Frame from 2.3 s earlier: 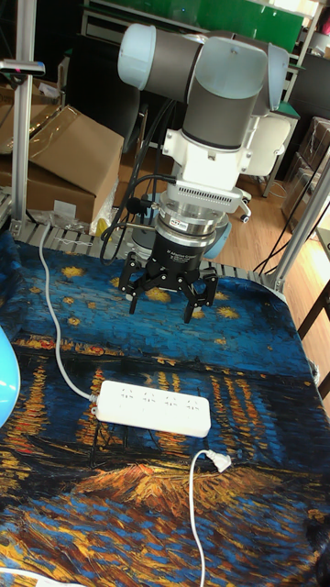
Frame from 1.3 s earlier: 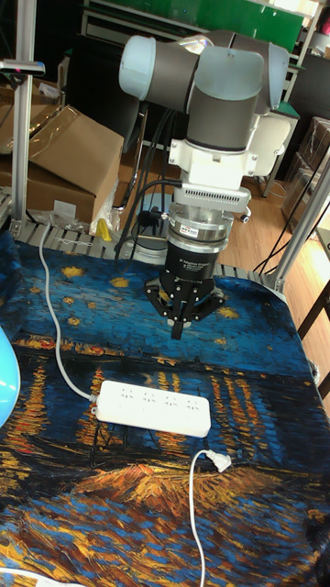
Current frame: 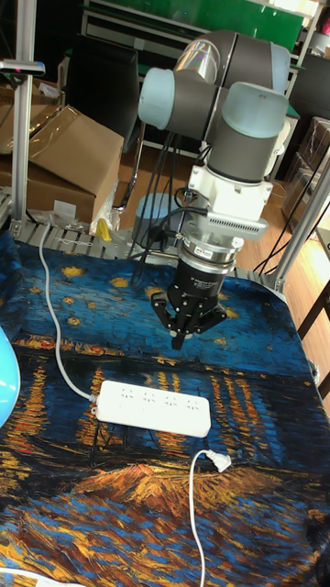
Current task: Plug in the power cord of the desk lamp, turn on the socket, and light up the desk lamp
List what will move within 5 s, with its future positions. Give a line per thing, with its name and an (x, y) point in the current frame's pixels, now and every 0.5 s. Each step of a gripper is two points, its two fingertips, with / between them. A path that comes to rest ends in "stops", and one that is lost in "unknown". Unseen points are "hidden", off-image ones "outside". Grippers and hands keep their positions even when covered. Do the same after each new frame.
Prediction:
black two-finger gripper: (174, 348)/(178, 349) (175, 346)/(179, 347) (176, 344)/(180, 344) (180, 372)/(184, 371) (186, 410)/(189, 408) (184, 402)/(188, 400) (195, 418)/(198, 412) (208, 439)/(211, 429) (217, 452)/(220, 439) (222, 454)/(224, 439) (225, 455)/(226, 438)

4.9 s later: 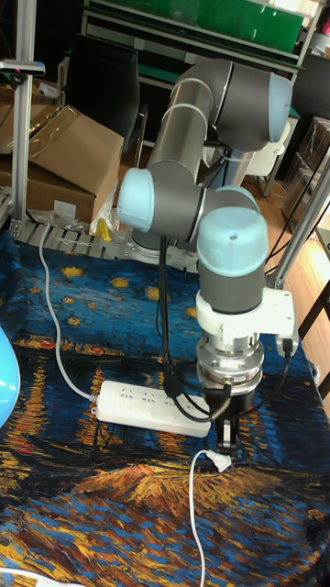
black two-finger gripper: (225, 455)/(226, 438) (225, 458)/(225, 442) (224, 464)/(224, 447) (222, 465)/(222, 448) (220, 465)/(220, 448) (217, 464)/(217, 447) (218, 463)/(219, 447) (219, 465)/(219, 448) (217, 466)/(218, 450) stops

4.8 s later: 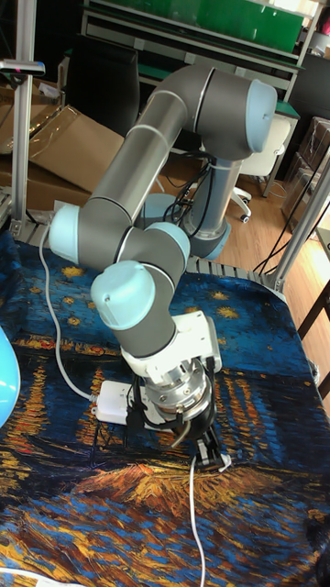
white power plug with cord: (219, 460) (219, 460) (219, 459) (201, 439) (178, 414) (160, 394) (151, 389) (150, 387) stops
black two-finger gripper: (216, 467)/(217, 451) (216, 464)/(217, 453) (216, 462)/(217, 454) (198, 442)/(199, 434) (176, 416)/(177, 409) (158, 396)/(159, 389) (149, 391)/(151, 384) (147, 388)/(150, 381) stops

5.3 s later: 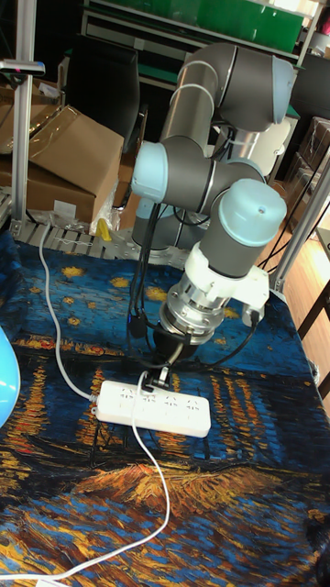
white power plug with cord: (151, 385) (144, 382) (139, 381) (131, 381) (128, 381) (128, 382) (127, 382) (127, 384) (127, 386) (127, 384) (130, 384)
black two-finger gripper: (148, 388)/(150, 381) (142, 385)/(144, 378) (136, 384)/(138, 377) (129, 384)/(131, 377) (126, 384)/(128, 377) (126, 385)/(128, 377) (125, 385)/(127, 377) (125, 386)/(127, 379) (125, 388)/(127, 381) (125, 386)/(127, 379) (128, 386)/(130, 379)

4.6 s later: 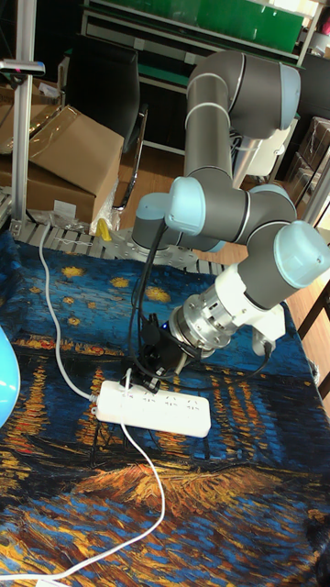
white power plug with cord: (127, 384) (131, 384) (135, 385) (132, 385) (129, 384) (130, 386) (129, 387) (129, 389) (128, 390) (128, 391) (128, 393)
black two-finger gripper: (125, 386)/(127, 379) (129, 386)/(131, 379) (133, 387)/(135, 380) (130, 387)/(132, 380) (127, 387)/(129, 380) (128, 388)/(130, 381) (127, 390)/(129, 382) (127, 391)/(129, 384) (126, 392)/(128, 385) (127, 395)/(129, 387) (127, 397)/(129, 389)

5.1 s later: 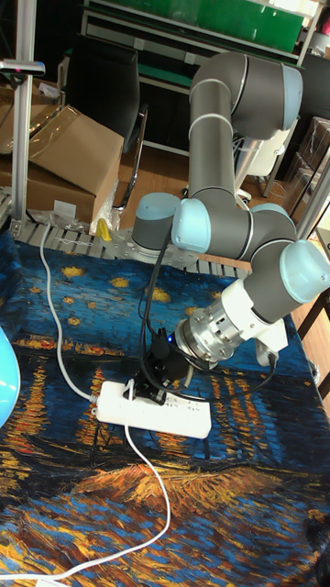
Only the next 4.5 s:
black two-finger gripper: (127, 398)/(129, 389) (134, 396)/(136, 386) (140, 395)/(143, 383) (146, 396)/(148, 387) (151, 400)/(153, 394) (156, 404)/(157, 401) (155, 403)/(156, 400) (154, 401)/(155, 399) (152, 400)/(153, 397) (145, 406)/(146, 403)

